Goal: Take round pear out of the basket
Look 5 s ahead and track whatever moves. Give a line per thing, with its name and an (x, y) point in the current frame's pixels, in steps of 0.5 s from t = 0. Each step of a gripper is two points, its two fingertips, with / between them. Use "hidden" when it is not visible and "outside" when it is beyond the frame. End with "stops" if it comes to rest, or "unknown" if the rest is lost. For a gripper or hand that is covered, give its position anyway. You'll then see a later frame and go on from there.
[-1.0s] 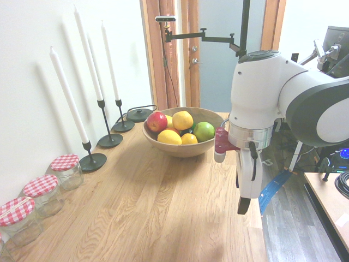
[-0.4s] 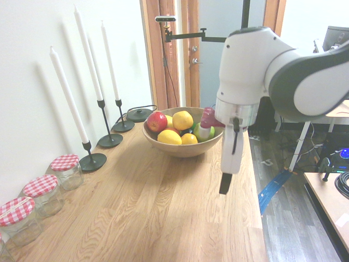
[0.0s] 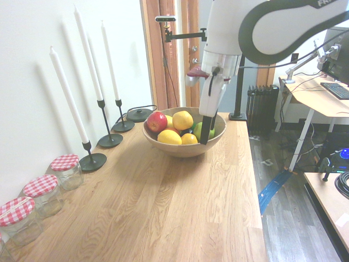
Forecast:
round yellow pear: (183, 121) (183, 121) (183, 121) (183, 121) (183, 121) (180, 113) (178, 106) (173, 113) (164, 141) (167, 171) (168, 185)
gripper: (210, 128)/(204, 141) (202, 101)/(193, 108) (194, 108)/(185, 114) (189, 113)/(180, 119) (187, 117)/(178, 123) (186, 118)/(177, 124) (184, 118)/(177, 123) (172, 90)/(164, 93) (154, 121)/(145, 132) (169, 164)/(161, 178) (169, 179)/(161, 194)

